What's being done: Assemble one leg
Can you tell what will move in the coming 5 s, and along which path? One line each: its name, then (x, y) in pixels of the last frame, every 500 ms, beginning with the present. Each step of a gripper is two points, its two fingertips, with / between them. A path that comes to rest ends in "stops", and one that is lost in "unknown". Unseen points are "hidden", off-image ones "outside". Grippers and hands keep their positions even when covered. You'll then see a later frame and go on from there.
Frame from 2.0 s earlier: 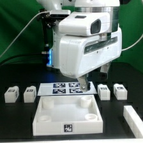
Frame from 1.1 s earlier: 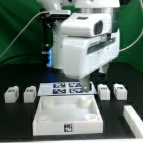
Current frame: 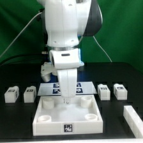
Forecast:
white square tabletop: (68, 115) (68, 115) (69, 115) (71, 116) (83, 122) (96, 126) (100, 126) stops
gripper: (67, 104)/(65, 94) (68, 103)/(67, 98) (67, 101)/(67, 100) (67, 101)/(67, 100) (80, 106)/(80, 105) (92, 110)/(92, 109) (94, 110)/(94, 109) (95, 114)/(93, 106) (95, 115)/(92, 105) (96, 108)/(96, 98) (110, 92)/(123, 86)

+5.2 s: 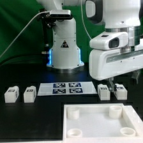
white table leg: (120, 92) (120, 92) (120, 92) (120, 92) (120, 92) (120, 92) (123, 91) (123, 91) (123, 91) (121, 73) (120, 66)
gripper: (115, 91)/(133, 85) (118, 91)/(139, 87) (116, 88)/(137, 86) (115, 86)/(135, 85) (116, 89)/(135, 89) (116, 92)/(135, 92) (121, 92)/(130, 92) (121, 92)/(130, 92) (121, 89)/(129, 89) (117, 65)/(127, 64) (117, 67)/(128, 66)

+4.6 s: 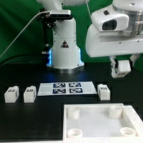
white table leg: (121, 69) (120, 66) (118, 63) (121, 79) (124, 94) (126, 110) (128, 112) (129, 117) stops
gripper: (118, 67)/(128, 66) (111, 63)/(122, 62) (112, 53)/(124, 51) (116, 60)/(129, 59) (122, 89)/(135, 87) (118, 99)/(132, 97) (122, 102)/(135, 100) (121, 108)/(134, 106) (121, 108)/(135, 106) (113, 110)/(142, 105) (113, 110)/(142, 105)

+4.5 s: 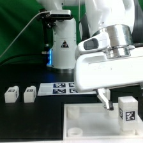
gripper: (113, 110)/(142, 105) (113, 110)/(142, 105) (113, 106)/outside (113, 111)/(142, 105) (118, 112)/outside (123, 111)/(137, 108) (120, 111)/(134, 112) (122, 110)/(132, 113) (123, 109)/(133, 115) (114, 112)/outside (115, 114)/outside

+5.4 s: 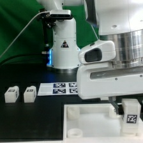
gripper: (122, 114)/(140, 113) (124, 112)/(136, 116) (128, 112)/(134, 118) (116, 110)/outside (111, 114)/outside (114, 116)/(140, 111) (121, 112)/(136, 113) (125, 110)/(132, 116) (123, 110)/(134, 119) (115, 112)/outside (115, 115)/outside

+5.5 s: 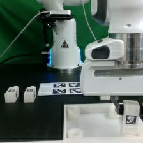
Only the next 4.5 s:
gripper: (122, 114)/(141, 114) (125, 111)/(135, 117) (128, 111)/(133, 118) (122, 109)/outside (117, 113)/outside (117, 116)/outside (124, 115)/(137, 113) (121, 112)/(134, 117) (123, 111)/(131, 117) (127, 110)/(126, 117)

